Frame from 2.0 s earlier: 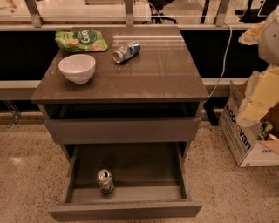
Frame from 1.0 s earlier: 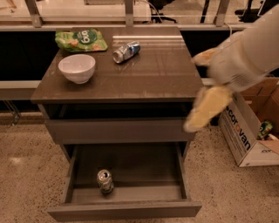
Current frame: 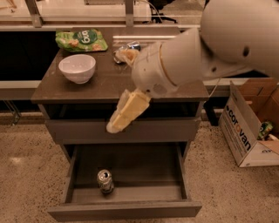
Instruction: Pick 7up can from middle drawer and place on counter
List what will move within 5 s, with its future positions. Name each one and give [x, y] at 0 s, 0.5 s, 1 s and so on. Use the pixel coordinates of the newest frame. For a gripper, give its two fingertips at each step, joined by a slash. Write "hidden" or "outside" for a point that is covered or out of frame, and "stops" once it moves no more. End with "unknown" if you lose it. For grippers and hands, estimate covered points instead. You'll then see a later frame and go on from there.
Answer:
robot gripper: [110, 130]/[116, 54] [84, 158]/[95, 90] [51, 188]/[65, 121] [55, 187]/[73, 122] [71, 192]/[90, 130] [86, 197]/[107, 138] [92, 198]/[111, 143] [98, 196]/[115, 147] [99, 196]/[116, 151] [96, 196]/[114, 153] [95, 192]/[110, 158]

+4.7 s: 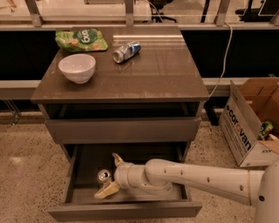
7up can: [105, 182] [105, 182] [106, 181] [105, 179] [100, 171] [106, 152] [111, 133] [117, 109] [123, 92] [139, 78] [154, 64]
robot gripper: [95, 196]/[113, 154] [96, 190]/[109, 161] [97, 186]/[106, 165] [96, 181]/[104, 164] [92, 175]/[99, 155] [97, 155]/[104, 133] [102, 135]/[109, 111] [106, 110]/[112, 85] [111, 91]/[119, 66] [127, 75]/[135, 53] [143, 59]/[152, 39]

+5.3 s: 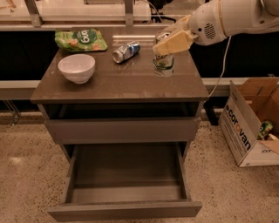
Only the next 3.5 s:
7up can: [164, 54] [174, 56] [180, 63] [183, 67] [185, 68] [184, 72] stops
robot gripper: [154, 49]/[162, 30] [164, 50]/[173, 34] [171, 55]/[179, 42] [174, 59]/[183, 48] [176, 61]/[184, 50] [171, 69]/[200, 42] [176, 69]/[202, 35] [182, 70]/[203, 28]

